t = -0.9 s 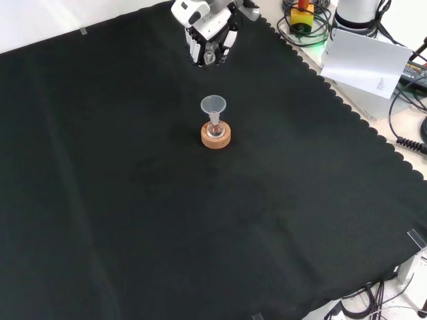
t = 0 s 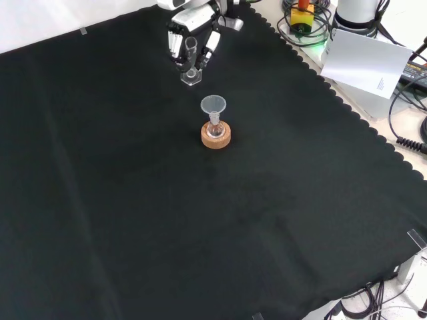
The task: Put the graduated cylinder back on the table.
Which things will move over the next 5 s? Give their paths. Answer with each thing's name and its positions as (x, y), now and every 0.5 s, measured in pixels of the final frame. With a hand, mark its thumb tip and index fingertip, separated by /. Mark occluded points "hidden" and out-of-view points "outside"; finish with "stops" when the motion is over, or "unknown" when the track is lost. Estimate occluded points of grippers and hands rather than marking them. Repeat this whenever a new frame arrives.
clear glass graduated cylinder: (191, 61) (171, 75) (161, 85) (157, 93) (155, 96) (155, 98) (156, 99) (157, 99) (156, 98) (153, 97) (152, 97)
white and black robot hand: (198, 67)/(185, 69) (178, 81)/(164, 81) (167, 92)/(153, 91) (163, 99)/(149, 98) (161, 103)/(147, 103) (160, 105)/(146, 105) (162, 106)/(148, 106) (163, 105)/(147, 106) (161, 103)/(144, 106) (159, 102)/(136, 103) (159, 99)/(126, 96)

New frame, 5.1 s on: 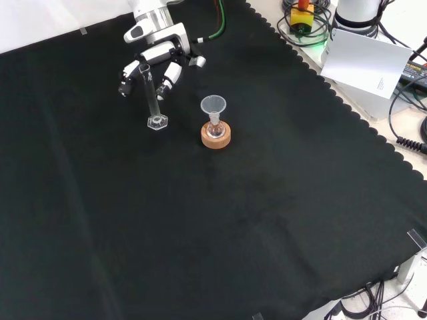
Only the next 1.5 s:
white and black robot hand: (159, 98)/(123, 95) (160, 89)/(119, 82) (167, 79)/(125, 70) (171, 63)/(127, 53)

